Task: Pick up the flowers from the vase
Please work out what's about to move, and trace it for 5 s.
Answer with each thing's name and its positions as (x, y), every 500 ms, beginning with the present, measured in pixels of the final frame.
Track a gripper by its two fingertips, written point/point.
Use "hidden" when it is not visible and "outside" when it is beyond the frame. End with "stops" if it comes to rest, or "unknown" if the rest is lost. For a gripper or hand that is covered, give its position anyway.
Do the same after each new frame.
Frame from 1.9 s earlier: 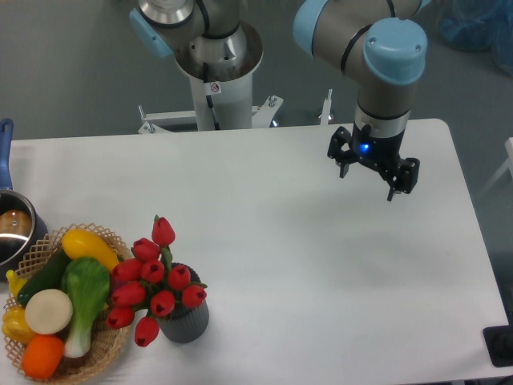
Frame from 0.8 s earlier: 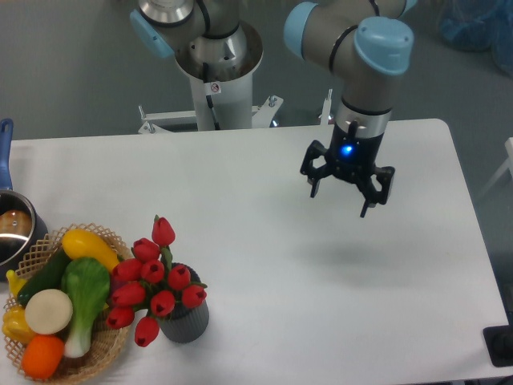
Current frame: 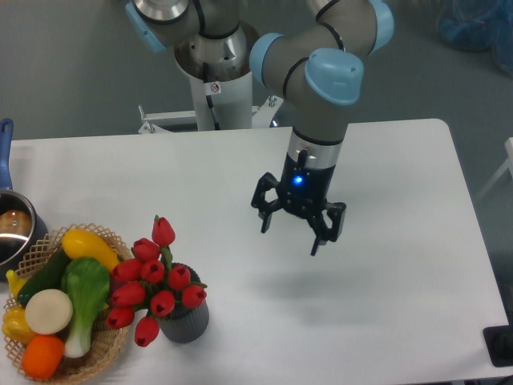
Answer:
red tulip bouquet: (157, 285) (157, 285) (157, 285) (157, 285) (156, 285) (154, 285) (153, 285) (153, 283) (154, 279) (157, 272) (161, 265)
gripper: (313, 251)/(267, 231) (278, 265)/(234, 239) (260, 284)/(217, 252) (226, 306)/(186, 269) (206, 312)/(169, 272) (195, 309)/(162, 272) (179, 298)/(167, 284) (177, 291)/(172, 286) (176, 287)/(171, 282) (178, 282)/(174, 277) (180, 275)/(175, 270)

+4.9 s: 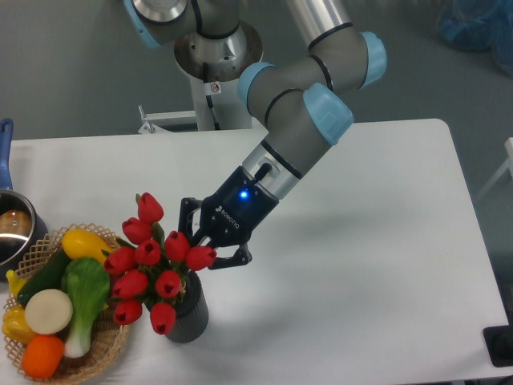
red tulip bouquet: (160, 265) (163, 257) (167, 247) (172, 237) (175, 231) (181, 224) (203, 215) (228, 205) (273, 205) (331, 209) (363, 206)
gripper: (180, 276)/(175, 271) (181, 268)/(176, 263) (183, 262)/(178, 257) (187, 254)/(181, 248) (188, 250)/(183, 245) (194, 245)/(188, 239) (205, 239)/(199, 233) (224, 232)/(218, 226) (284, 226)/(277, 221) (351, 225)/(340, 221) (387, 215)/(379, 213)

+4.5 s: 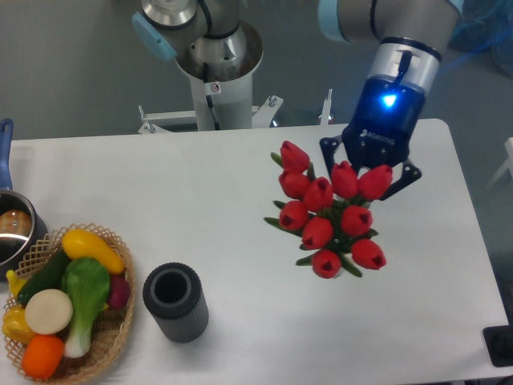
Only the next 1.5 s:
red tulip bouquet: (331, 209) (363, 206) (380, 217) (379, 229)
gripper: (351, 225)/(340, 221) (387, 215)/(379, 213) (400, 218)/(394, 216) (409, 217)/(401, 215)

